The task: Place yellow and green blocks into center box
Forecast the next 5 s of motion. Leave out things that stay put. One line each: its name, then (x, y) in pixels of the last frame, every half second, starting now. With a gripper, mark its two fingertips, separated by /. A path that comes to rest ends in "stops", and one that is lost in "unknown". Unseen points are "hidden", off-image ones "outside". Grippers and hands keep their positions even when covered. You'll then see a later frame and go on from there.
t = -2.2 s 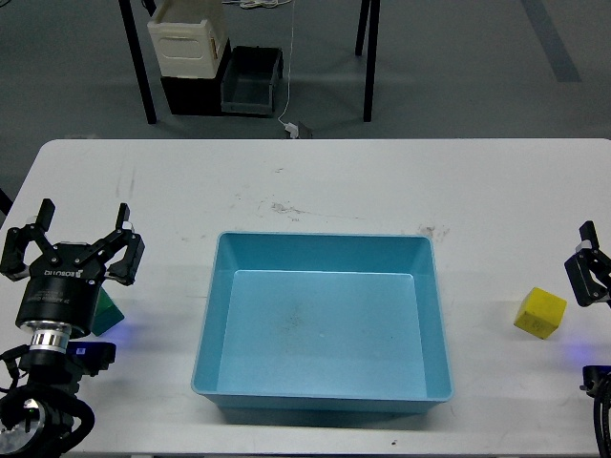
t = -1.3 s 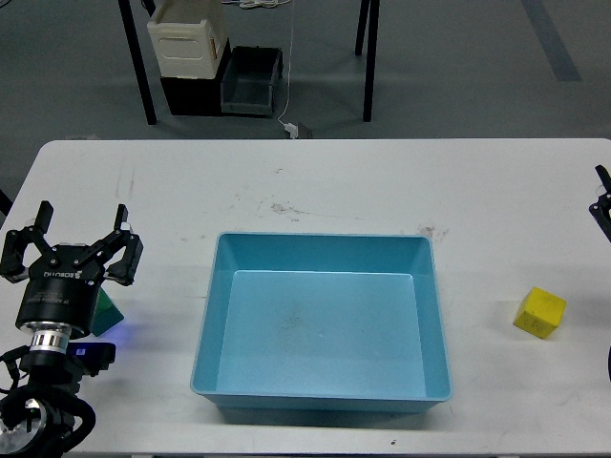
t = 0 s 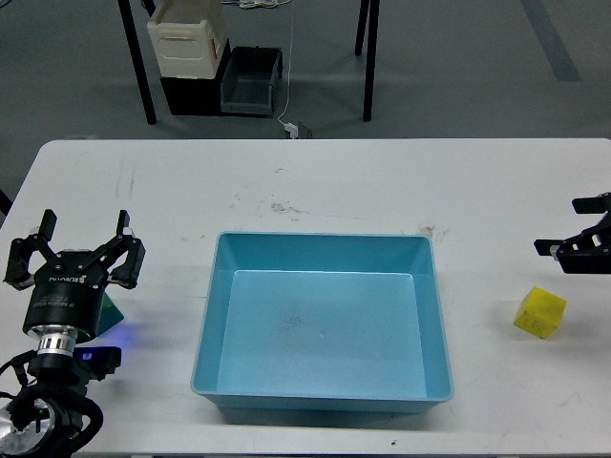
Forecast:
yellow block: (540, 313) (540, 313) (540, 313) (536, 281) (492, 197) (400, 195) (349, 272) (344, 322) (347, 327) stops
left gripper: (51, 212)/(124, 212) (50, 213)/(123, 212) (48, 217)/(120, 214) (47, 217)/(120, 214) (46, 215)/(118, 212) (38, 214)/(111, 210) (31, 214)/(105, 208) (31, 214)/(104, 207) (14, 185)/(86, 181) (35, 136)/(72, 118) (73, 100)/(81, 78)
right gripper: (537, 246)/(575, 204) (530, 298)/(562, 255) (526, 329)/(554, 287) (520, 295)/(545, 262) (475, 211)/(499, 176) (388, 214)/(409, 176) (342, 291)/(357, 257) (338, 338)/(350, 306) (317, 290)/(331, 237) (371, 133)/(380, 122) (482, 13)/(471, 47)

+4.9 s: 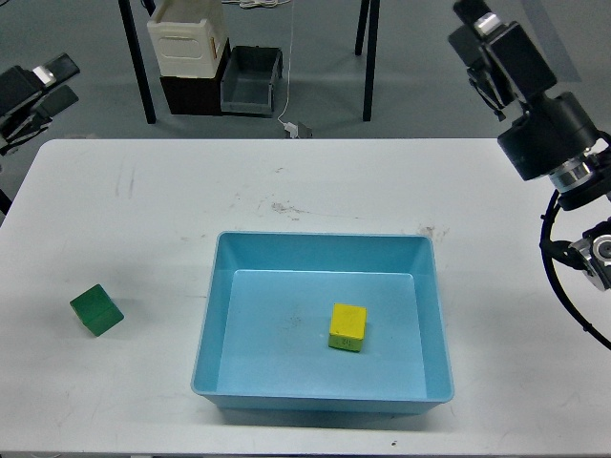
green block: (97, 310) (97, 310) (97, 310) (97, 310) (98, 311) (96, 293) (137, 255) (224, 219) (290, 276) (294, 303) (295, 320)
left gripper: (74, 94)/(75, 65) (73, 125)/(110, 138) (73, 280)/(103, 325) (78, 286)/(108, 325) (86, 289)/(113, 322) (89, 273)/(113, 300) (131, 233)/(154, 262) (218, 193)/(238, 228) (292, 251)/(306, 289) (297, 243)/(304, 262) (294, 185)/(295, 171)
right gripper: (463, 3)/(455, 36) (571, 59)/(543, 96) (605, 116)/(576, 151) (607, 130)/(576, 162) (609, 137)/(579, 168) (609, 139)/(582, 169) (609, 142)/(582, 172) (607, 148)/(577, 179) (609, 148)/(581, 178) (609, 147)/(574, 173) (606, 145)/(559, 165)

